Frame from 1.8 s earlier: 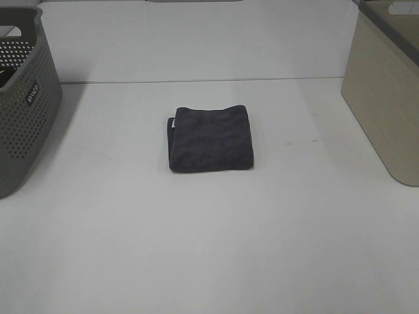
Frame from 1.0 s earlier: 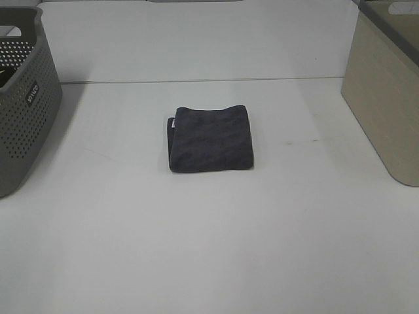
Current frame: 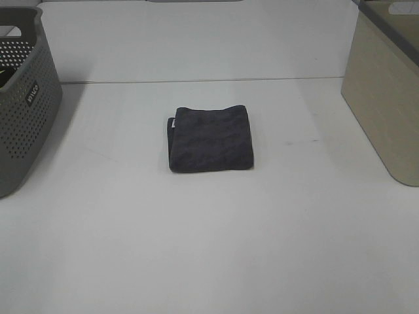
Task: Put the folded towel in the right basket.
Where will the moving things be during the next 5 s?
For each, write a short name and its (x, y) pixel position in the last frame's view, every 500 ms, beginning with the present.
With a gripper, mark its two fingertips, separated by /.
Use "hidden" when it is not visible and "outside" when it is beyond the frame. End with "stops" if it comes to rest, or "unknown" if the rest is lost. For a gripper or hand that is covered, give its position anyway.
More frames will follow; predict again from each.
black robot gripper: outside outside outside outside outside outside outside (252, 105)/(292, 108) (233, 128)/(268, 134) (229, 132)/(261, 138) (229, 131)/(259, 137)

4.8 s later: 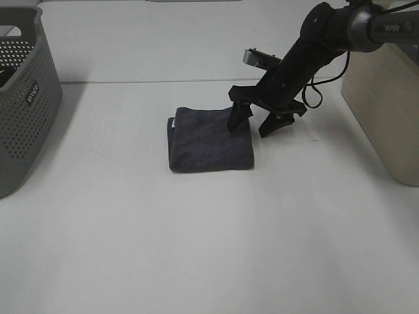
folded dark grey towel: (211, 139) (210, 139) (206, 141) (282, 92) (359, 44) (410, 12) hidden hidden hidden hidden hidden
black robot gripper: (230, 131)/(263, 136) (227, 132)/(255, 137) (231, 138)/(243, 135) outside outside outside outside outside outside outside outside

